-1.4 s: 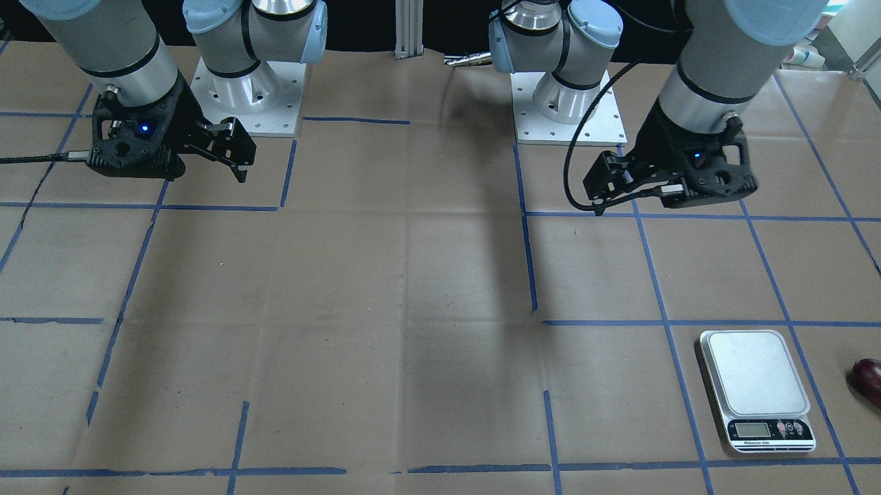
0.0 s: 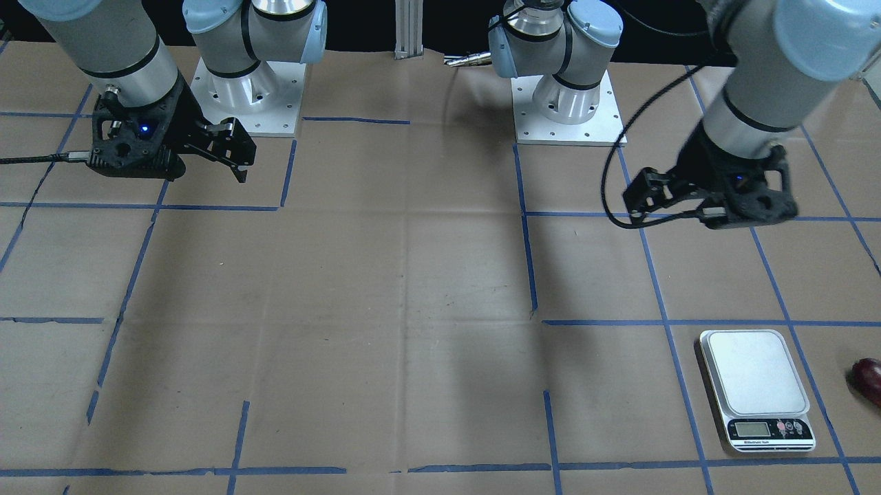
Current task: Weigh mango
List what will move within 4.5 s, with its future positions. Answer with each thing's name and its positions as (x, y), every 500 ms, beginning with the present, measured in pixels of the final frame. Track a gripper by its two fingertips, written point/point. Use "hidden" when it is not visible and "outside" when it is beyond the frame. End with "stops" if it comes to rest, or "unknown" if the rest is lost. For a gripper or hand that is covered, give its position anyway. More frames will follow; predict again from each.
red-yellow mango: (876, 384) (876, 384) (876, 384) (876, 384) (871, 380) (866, 375) (818, 366) (787, 363) (779, 366) (770, 369)
right gripper: (735, 199)/(790, 194) outside outside outside outside (849, 381)/(862, 363) (801, 371)/(812, 354) (757, 334)/(778, 320) (729, 281)/(766, 272) (700, 229)/(755, 224)

